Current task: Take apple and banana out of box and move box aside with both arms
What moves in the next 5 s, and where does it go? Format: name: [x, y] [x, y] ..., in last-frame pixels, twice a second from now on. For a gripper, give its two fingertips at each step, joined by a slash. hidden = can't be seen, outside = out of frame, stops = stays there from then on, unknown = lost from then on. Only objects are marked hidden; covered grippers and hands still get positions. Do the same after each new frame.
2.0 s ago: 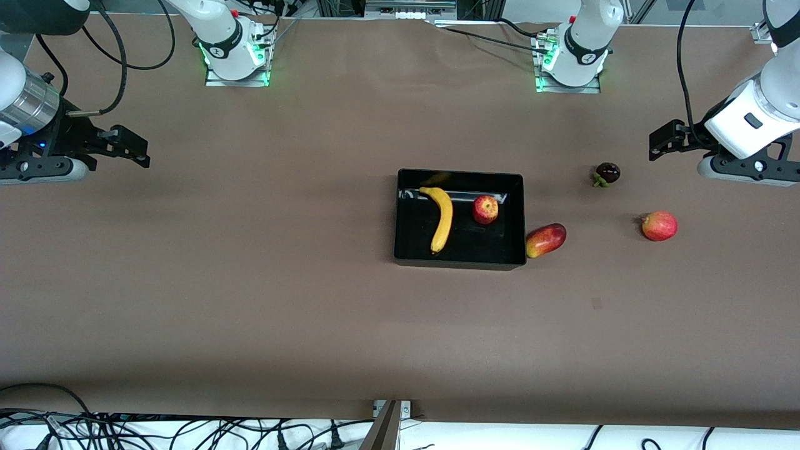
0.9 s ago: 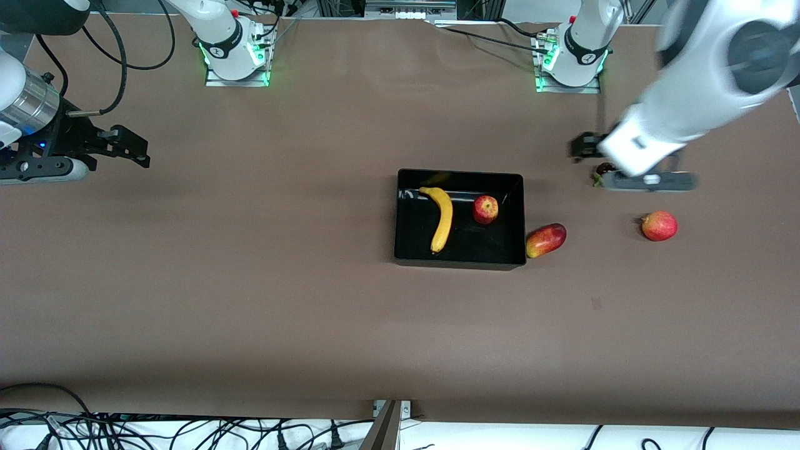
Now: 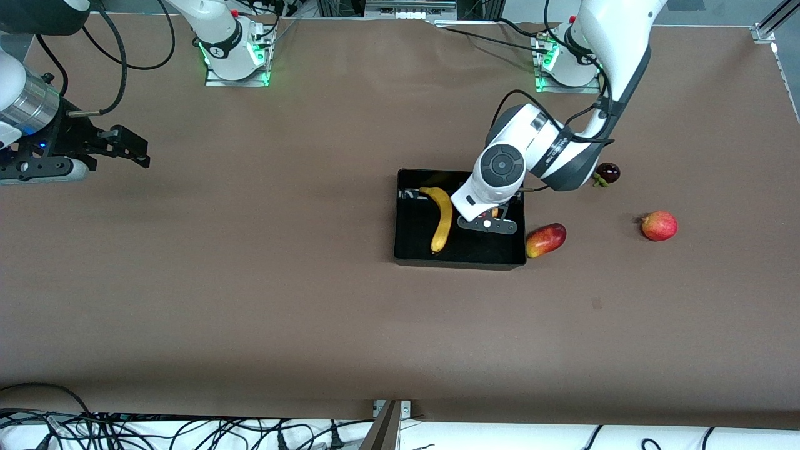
red apple: [485, 209] [485, 209] [485, 209] hidden [574, 196] [569, 194] [564, 193] stops
yellow banana: [440, 219] [440, 219] [440, 219] [440, 219] [440, 219] [440, 219] [440, 219] [440, 219] [440, 219] [440, 219] [458, 219]
robot's left gripper: [468, 198]/[502, 202] [468, 208]/[501, 213] [472, 211]/[495, 214] [512, 195]/[540, 195] [559, 189]/[585, 189] [552, 198]/[576, 200] [553, 194]/[587, 197] [507, 186]/[546, 188] [429, 207]/[463, 207] [427, 219]/[450, 220] [435, 224]/[447, 225]

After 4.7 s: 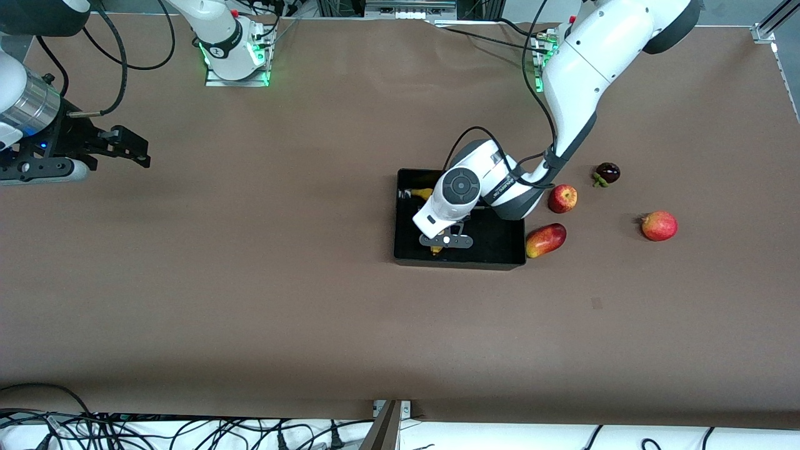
yellow banana: [440, 219] [466, 220] [518, 222] [599, 227] [620, 236] [607, 241] stops
black box: [459, 219] [460, 220] [460, 221] [460, 221] [460, 221] [457, 222] [451, 225] [368, 219] [301, 220] [240, 223] [238, 222]
robot's left gripper: [430, 219]/[446, 220] [445, 225]/[457, 225] [511, 217]/[526, 216] [605, 231]/[619, 235] [617, 244]/[629, 250] [602, 239]/[622, 252] [622, 220]/[657, 243] [649, 186]/[695, 205] [664, 166]/[715, 173] [667, 162]/[717, 168] [661, 180]/[710, 185]
robot's right gripper: [98, 165]/[146, 163] [98, 165]/[146, 163] [156, 189]/[200, 183] [245, 196]/[285, 187] [366, 203]/[400, 201] [387, 208]/[415, 206] [390, 217]/[392, 216] [304, 224]/[306, 223] [187, 224]/[189, 224] [168, 223]/[170, 223] [172, 220]/[181, 219]

